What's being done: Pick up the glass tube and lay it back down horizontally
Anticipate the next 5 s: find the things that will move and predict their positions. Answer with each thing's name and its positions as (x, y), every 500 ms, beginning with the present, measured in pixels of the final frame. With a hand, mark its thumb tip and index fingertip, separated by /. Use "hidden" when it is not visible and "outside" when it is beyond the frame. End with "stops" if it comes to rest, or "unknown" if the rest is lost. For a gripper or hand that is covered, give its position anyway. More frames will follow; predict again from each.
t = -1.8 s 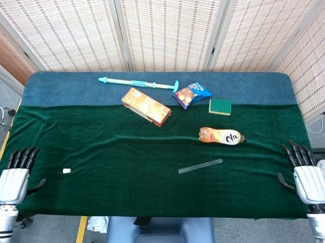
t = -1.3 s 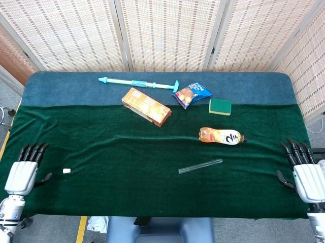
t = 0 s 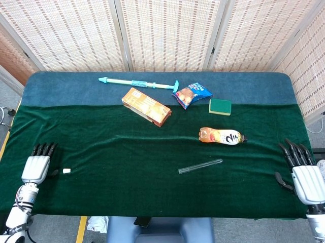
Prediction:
small white stopper: (67, 171) (67, 171) (71, 169) stops
left robot hand: (58, 171)/(57, 143) (61, 171)/(59, 143) (68, 168)/(68, 141) (74, 169)/(75, 142) (66, 167)/(70, 141) (68, 168)/(70, 147) (72, 175)/(76, 159) (73, 175)/(77, 163) (73, 174)/(76, 165) (73, 173)/(75, 166) (74, 171)/(75, 164)

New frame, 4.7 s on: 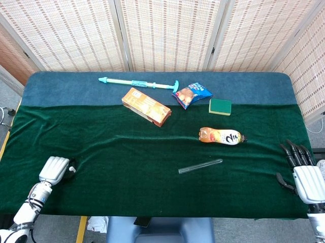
clear glass tube: (201, 166) (201, 166) (201, 166) (201, 166) (201, 166) (200, 166) (198, 165) (187, 163) (162, 161) (144, 160) (138, 158)
small white stopper: (72, 169) (72, 167) (74, 162) (74, 164) (73, 165) (73, 165) (72, 164) (76, 155) (91, 147) (107, 148) (112, 151)
left robot hand: (73, 173)/(75, 166) (74, 171)/(75, 164) (74, 166)/(76, 158) (74, 167)/(76, 160) (74, 168)/(75, 161) (73, 169)/(75, 161) (73, 167)/(74, 159) (75, 158)/(77, 151) (90, 150)/(92, 143) (106, 151)/(107, 144) (110, 154)/(112, 147)
right robot hand: (278, 174)/(280, 144) (276, 174)/(277, 145) (243, 174)/(235, 153) (211, 176)/(203, 162) (203, 171)/(195, 159) (201, 169)/(195, 159) (199, 168)/(194, 159) (187, 166)/(183, 157) (161, 165)/(159, 157) (142, 163)/(142, 156) (136, 162)/(136, 154)

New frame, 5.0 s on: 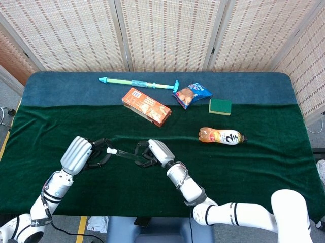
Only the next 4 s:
clear glass tube: (138, 158) (135, 159) (135, 159) (135, 159) (134, 159) (137, 157) (152, 158) (158, 156) (158, 151)
small white stopper: (112, 151) (112, 152) (113, 153) (113, 153) (111, 152) (114, 155) (129, 160) (136, 159) (136, 153)
left robot hand: (110, 154)/(112, 147) (111, 156)/(112, 148) (112, 157)/(113, 149) (112, 157)/(114, 149) (112, 156)/(114, 149) (111, 159)/(114, 129) (99, 158)/(101, 128) (95, 160)/(97, 129) (78, 157)/(78, 131)
right robot hand: (136, 162)/(136, 154) (134, 162)/(133, 155) (132, 162)/(132, 155) (131, 162)/(131, 155) (129, 162)/(129, 154) (136, 160)/(136, 153) (153, 161)/(151, 153) (159, 163)/(156, 150) (181, 150)/(176, 135)

